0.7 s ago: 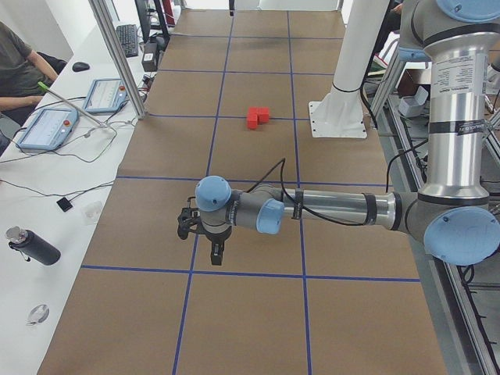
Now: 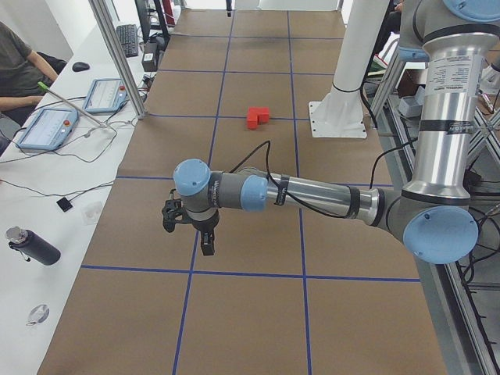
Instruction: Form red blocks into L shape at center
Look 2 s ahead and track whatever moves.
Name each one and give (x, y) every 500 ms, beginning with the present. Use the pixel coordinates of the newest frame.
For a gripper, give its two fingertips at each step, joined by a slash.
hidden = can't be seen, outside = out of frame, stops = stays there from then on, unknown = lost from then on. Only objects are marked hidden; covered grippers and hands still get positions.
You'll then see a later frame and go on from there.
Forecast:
robot's left gripper: (211, 250)/(212, 224) (204, 239)/(206, 213) (213, 239)/(215, 213) (218, 242)/(219, 215) (218, 236)/(219, 210)

